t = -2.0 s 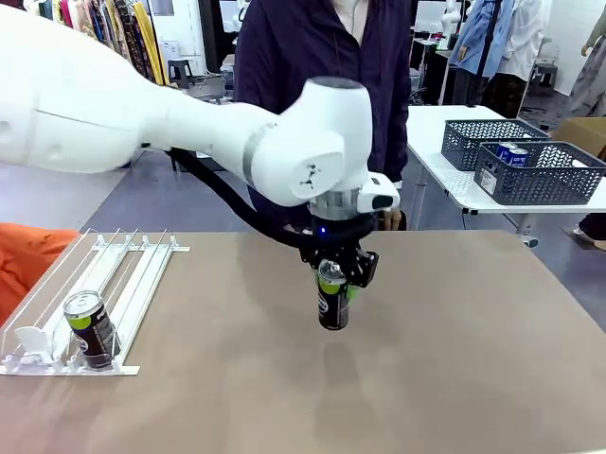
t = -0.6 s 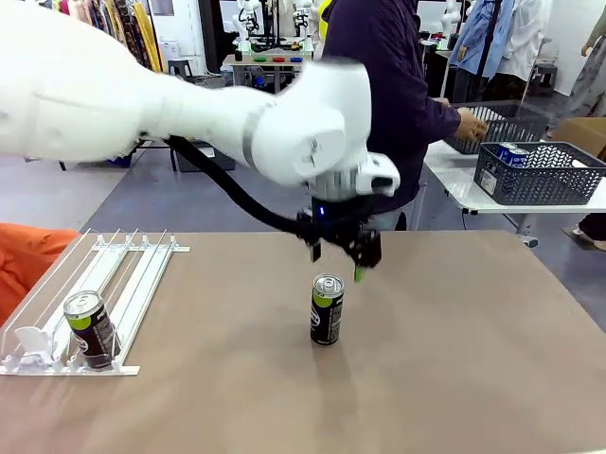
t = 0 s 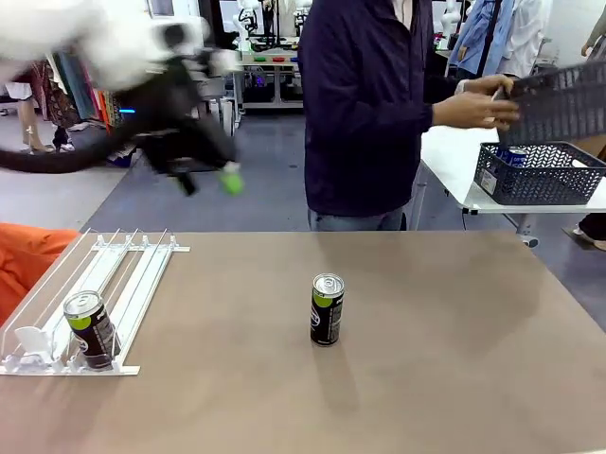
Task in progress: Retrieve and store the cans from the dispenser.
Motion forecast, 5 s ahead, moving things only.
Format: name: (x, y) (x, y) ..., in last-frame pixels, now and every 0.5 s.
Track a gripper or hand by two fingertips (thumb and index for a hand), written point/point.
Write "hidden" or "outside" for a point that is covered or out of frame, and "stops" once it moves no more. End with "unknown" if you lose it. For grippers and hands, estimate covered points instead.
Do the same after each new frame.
black and green soda can: (327, 309) (327, 309) (327, 309) (327, 309) (327, 309) (327, 309) (327, 309) (327, 309) (357, 263) (398, 260) (439, 258)
gray perforated plastic basket: (557, 104) (510, 196) (464, 288) stops
human hand on the left: (511, 103)/(519, 115) (453, 162)/(455, 181) (394, 221)/(392, 246) (324, 209)/(328, 223) (262, 234)/(256, 244) (259, 236)/(253, 246) (302, 214)/(303, 226) (347, 255)/(348, 271) (364, 227)/(376, 225) (369, 211)/(375, 214) (375, 195)/(374, 203)
human hand on the right: (509, 82)/(511, 94) (489, 157)/(500, 161) (469, 233)/(490, 229) (401, 215)/(413, 220) (378, 230)/(384, 239) (377, 233)/(383, 242) (383, 230)/(389, 239) (390, 221)/(395, 233) (401, 222)/(407, 233) (406, 222)/(412, 233) (411, 222)/(417, 233)
robot's left gripper: (220, 188)/(183, 193) (7, 208)/(3, 252) outside outside outside (44, 232)/(11, 264) (83, 284)/(25, 280) (85, 266)/(29, 269) (102, 286)/(46, 288) (118, 311)/(65, 315) (119, 321)/(66, 325)

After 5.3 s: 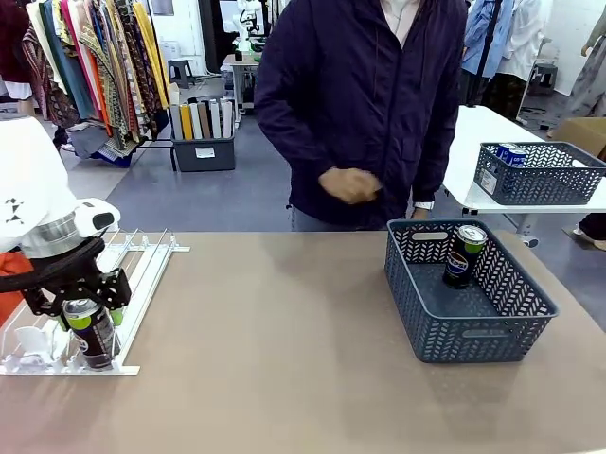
black and green soda can: (92, 329) (93, 330) (75, 313) (42, 251) (57, 249) (72, 248) (259, 286) (303, 307) stops
human hand on the left: (379, 185)/(373, 196) (304, 228)/(297, 240) (312, 230)/(306, 242) (314, 231)/(309, 243) (304, 232)/(299, 244) (294, 233)/(289, 244) outside outside outside outside outside
human hand on the right: (415, 221)/(419, 234) (421, 223)/(425, 235) (424, 221)/(428, 234) (422, 220)/(426, 233) (412, 222)/(416, 234) (401, 224)/(406, 236) stops
robot's left gripper: (118, 322)/(69, 326) (112, 325)/(76, 327) (91, 303)/(52, 305) (41, 234)/(0, 240) (41, 236)/(2, 244) (78, 234)/(42, 239) (284, 278)/(253, 268) (323, 317)/(296, 302) (317, 306)/(289, 295) (317, 307)/(288, 297) (322, 295)/(279, 282)

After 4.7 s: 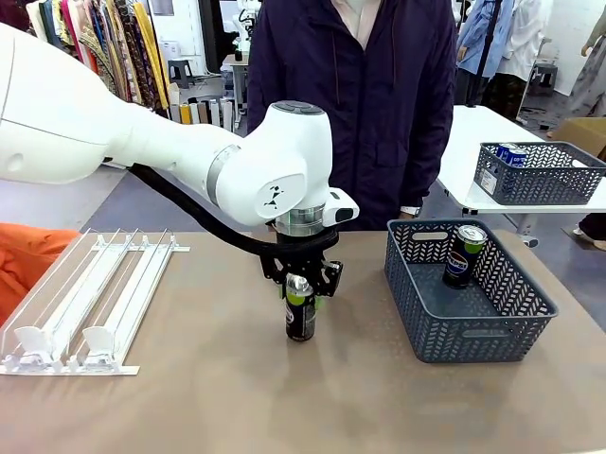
black and green soda can: (464, 256) (464, 256) (464, 256) (464, 256) (464, 256) (464, 256) (464, 256) (464, 256) (464, 256) (454, 241) (451, 199)
black and green soda can: (301, 308) (301, 308) (301, 308) (332, 291) (431, 243) (425, 256) (425, 256) (425, 256) (425, 256) (419, 242) (427, 202)
gray perforated plastic basket: (464, 288) (464, 288) (464, 288) (464, 288) (464, 288) (464, 288) (464, 288) (464, 288) (464, 288) (454, 270) (455, 221)
human hand on the left: outside outside (330, 227)/(329, 242) (345, 261)/(346, 278) (438, 208)/(447, 218) (421, 218)/(428, 227) (371, 224)/(372, 234) (321, 230)/(316, 242) (357, 220)/(353, 234) (379, 205)/(379, 227) (395, 175)/(402, 203)
human hand on the right: (401, 224)/(405, 236) (398, 225)/(403, 236) (395, 224)/(400, 235) (396, 219)/(401, 231) outside outside outside (425, 221)/(429, 234) (450, 215)/(465, 224) (447, 203)/(468, 207) (433, 171)/(452, 172)
robot's left gripper: (318, 306)/(286, 295) (314, 274)/(269, 264) (170, 198)/(135, 219) outside outside stops

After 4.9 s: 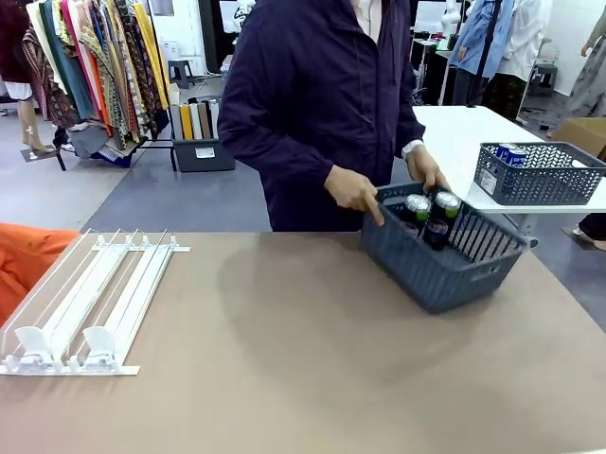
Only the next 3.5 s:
black and green soda can: (441, 220) (491, 112) (461, 103) (467, 116) (472, 129) (476, 139) stops
black and green soda can: (412, 223) (486, 117) (465, 111) (469, 122) (474, 134) (477, 144) stops
gray perforated plastic basket: (440, 246) (516, 121) (486, 112) (489, 124) (493, 136) (495, 146) stops
human hand on the left: (377, 192)/(383, 223) (470, 107)/(481, 122) (468, 105)/(476, 115) (383, 151)/(386, 162) (297, 198)/(296, 209) (230, 235)/(224, 246) (233, 239)/(228, 249) outside
human hand on the right: (427, 190)/(448, 191) (458, 93)/(468, 96) (438, 87)/(445, 91) (415, 138)/(423, 142) (391, 189)/(402, 194) (371, 230)/(383, 237) (366, 233)/(375, 242) (365, 231)/(372, 241)

